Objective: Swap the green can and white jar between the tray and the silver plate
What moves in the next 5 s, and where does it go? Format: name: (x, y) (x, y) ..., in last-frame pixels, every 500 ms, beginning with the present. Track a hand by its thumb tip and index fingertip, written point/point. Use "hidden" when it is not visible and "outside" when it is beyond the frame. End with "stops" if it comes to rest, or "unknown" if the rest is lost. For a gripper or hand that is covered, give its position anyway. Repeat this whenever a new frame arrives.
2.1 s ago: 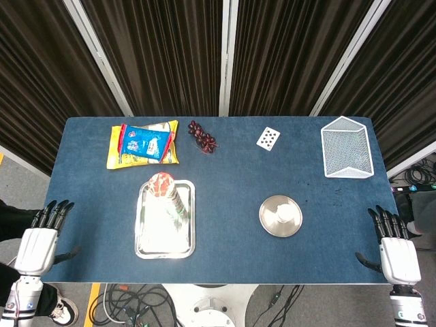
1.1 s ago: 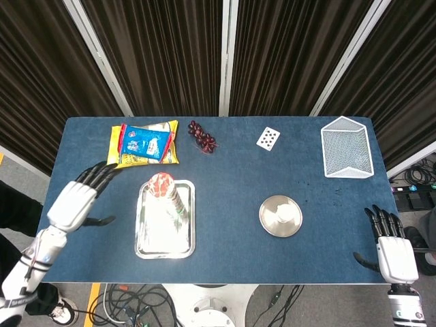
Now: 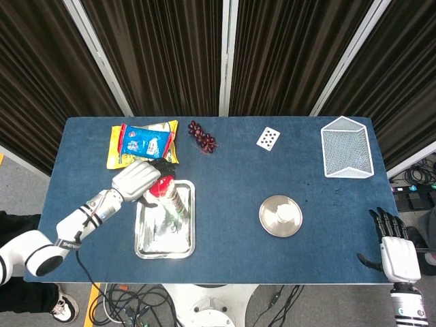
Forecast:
green can with red lid: (170, 197) (177, 192) (199, 186) (206, 182) stops
small white jar: (285, 213) (285, 213) (285, 213) (285, 213) (285, 213) (285, 213) (285, 213) (285, 213) (285, 213) (265, 215) (237, 226)
left robot hand: (154, 206)/(175, 174) (168, 201)/(185, 174) (192, 195)/(209, 167) (199, 188)/(219, 160) (186, 186)/(212, 150) (144, 195)/(159, 153) (100, 224)/(100, 181) (89, 239)/(85, 196) (85, 243)/(80, 200) (78, 246)/(73, 202) (73, 248)/(66, 204)
right robot hand: (357, 253)/(369, 210) (359, 253)/(373, 210) (362, 253)/(376, 210) (364, 253)/(379, 210) (361, 253)/(376, 209) (348, 248)/(357, 204) (317, 232)/(313, 190) (290, 225)/(279, 192) (285, 224)/(279, 200) (269, 226)/(258, 201) (242, 236)/(229, 213)

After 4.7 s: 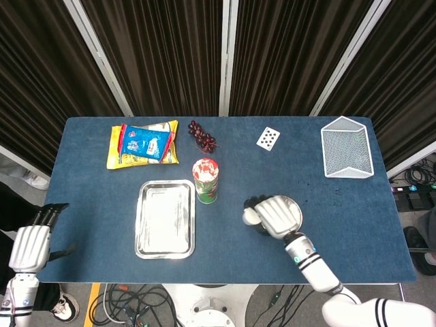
green can with red lid: (206, 181) (206, 181) (206, 181) (206, 181) (206, 181) (206, 181) (208, 178) (255, 189) (280, 199) (287, 201) (288, 200)
small white jar: (252, 216) (227, 232) stops
left robot hand: (75, 248)/(69, 204) (72, 247)/(65, 204) (74, 248)/(67, 205) (76, 249)/(69, 205) (76, 250)/(70, 206) (76, 250)/(69, 206) (76, 249)/(70, 206) (85, 248)/(79, 206) (88, 248)/(84, 206) (88, 249)/(84, 206) (91, 248)/(89, 206)
right robot hand: (258, 228)/(245, 203) (231, 242)/(218, 220) (228, 235)/(208, 204) (223, 223)/(198, 184) (211, 195)/(187, 154) (211, 193)/(185, 151) (215, 189)/(198, 156) (262, 197)/(251, 166) (287, 206)/(277, 175) (291, 211)/(278, 171) (297, 209)/(285, 159)

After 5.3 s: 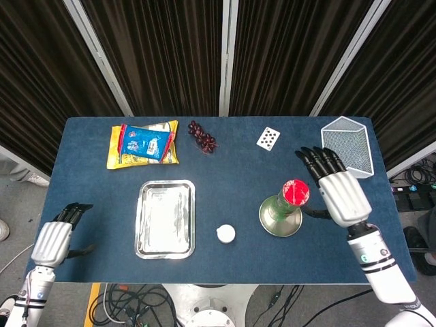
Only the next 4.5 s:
small white jar: (225, 234) (225, 234) (225, 234) (225, 234) (225, 234) (225, 234) (225, 234) (222, 230) (205, 222) (180, 215)
left robot hand: (95, 247)/(93, 205) (146, 244)/(158, 204) (194, 248)/(220, 222) (210, 246)/(236, 228) (216, 244)/(239, 230) (219, 245)/(241, 232) (219, 245)/(240, 233) (217, 241)/(237, 228) (201, 234)/(221, 217) (179, 226)/(196, 203)
right robot hand: (301, 207)/(295, 151) (336, 196)/(348, 139) (356, 193)/(379, 136) (358, 195)/(382, 139) (359, 195)/(384, 139) (360, 195)/(385, 140) (359, 195)/(384, 139) stops

